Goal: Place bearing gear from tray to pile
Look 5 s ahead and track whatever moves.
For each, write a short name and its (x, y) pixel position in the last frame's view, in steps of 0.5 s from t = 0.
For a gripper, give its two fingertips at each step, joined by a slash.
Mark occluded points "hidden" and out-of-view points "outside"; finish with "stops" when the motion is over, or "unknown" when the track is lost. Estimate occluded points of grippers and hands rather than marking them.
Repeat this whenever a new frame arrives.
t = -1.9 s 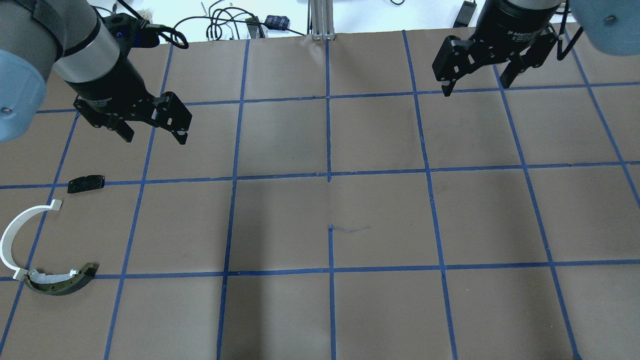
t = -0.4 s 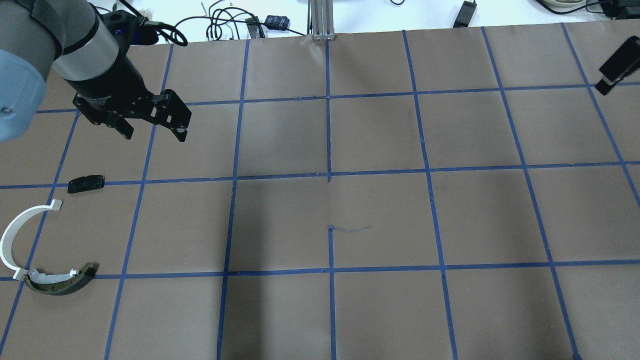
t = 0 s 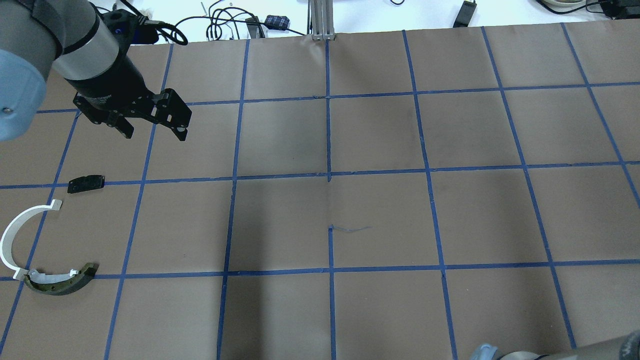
robot's right gripper: outside outside outside outside outside outside outside outside outside (610, 111)/(619, 104) (483, 119)/(495, 114)

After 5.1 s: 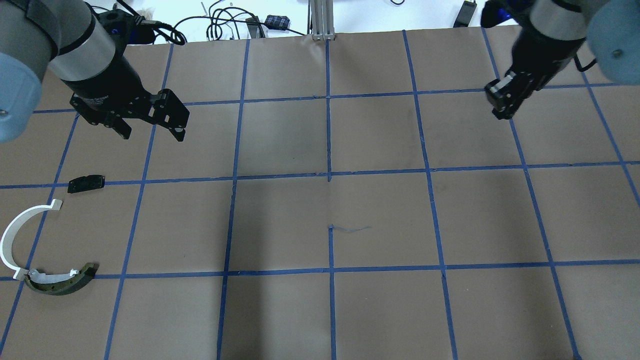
small black bearing gear: (501, 114) (383, 142) (332, 165) (321, 184) (312, 200) (311, 202) stops
robot's left gripper: (138, 136)/(186, 137) (140, 137)/(188, 138) (144, 138)/(191, 138) (143, 139)/(190, 139) (163, 140)/(207, 138) (233, 150)/(273, 152) (277, 169)/(313, 176) (289, 189)/(322, 199) (291, 199)/(322, 210) (295, 204)/(321, 213) (307, 207)/(312, 209)
robot's right gripper: (464, 123)/(477, 118) (355, 153)/(367, 151) (334, 155)/(346, 153) (347, 135)/(386, 129) (501, 90)/(547, 70) outside outside outside outside outside outside

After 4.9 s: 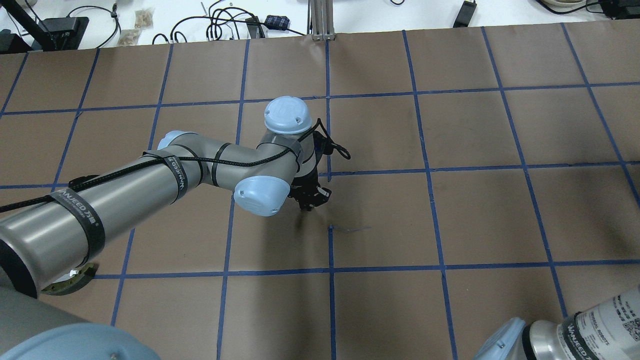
small black bearing gear: (310, 203) (282, 179) (192, 164) (117, 174) (87, 200) (69, 218) (74, 218) (77, 218) (77, 218) hidden hidden
small black bearing gear: hidden hidden hidden hidden hidden hidden hidden (338, 134) (325, 151) (319, 159) (319, 159)
robot's left gripper: (306, 208)/(313, 210) (299, 191)/(304, 193) (196, 154)/(202, 155) (90, 192)/(95, 192) (66, 218)/(70, 218) (74, 222)/(79, 223) (66, 220)/(88, 221) (61, 200)/(89, 204) (69, 163)/(100, 169) (131, 145)/(166, 148) (221, 136)/(255, 141)
robot's right gripper: outside outside outside outside outside (562, 117)/(568, 110) (413, 122)/(424, 117) (331, 138)/(342, 135) (323, 136)/(348, 128) (368, 92)/(416, 79) (439, 84)/(493, 72)

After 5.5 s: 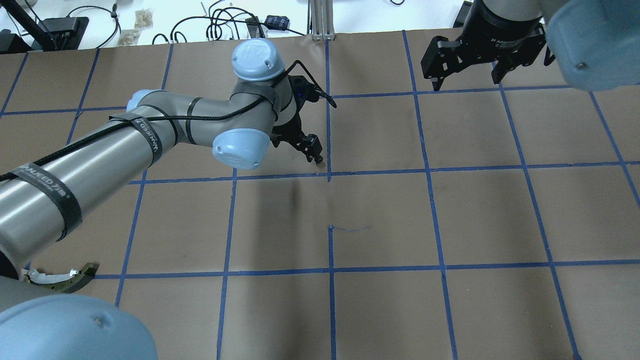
robot's left gripper: (282, 147)/(312, 160) (303, 153)/(331, 168) (307, 157)/(331, 171) (310, 157)/(331, 170) (318, 164)/(326, 168) (311, 154)/(315, 156) (238, 135)/(242, 138) (142, 139)/(146, 140) (65, 160)/(70, 162) (29, 185)/(34, 186) (46, 198)/(51, 199)
robot's right gripper: (439, 87)/(495, 79) (438, 82)/(494, 77) (436, 87)/(492, 82) (430, 89)/(485, 84) (429, 90)/(484, 85) (429, 92)/(485, 87) (428, 91)/(483, 87) (427, 92)/(483, 87) (430, 91)/(485, 85) stops

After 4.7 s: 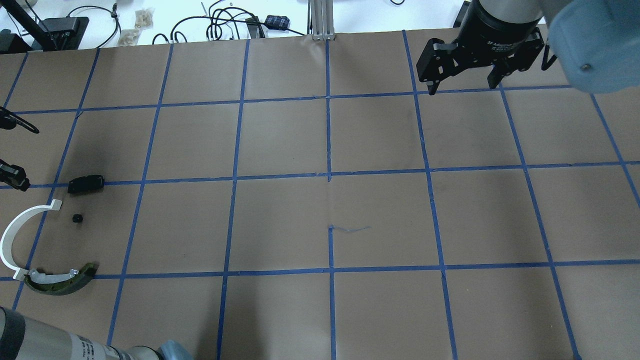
robot's left gripper: (28, 189)/(33, 190) (56, 203)/(60, 203) (65, 207)/(69, 207) (70, 211)/(74, 211) (70, 214)/(75, 214) (70, 216)/(76, 216) (62, 215)/(77, 215) (48, 184)/(79, 183) (51, 147)/(89, 144) (81, 123)/(125, 118) (138, 123)/(185, 122)

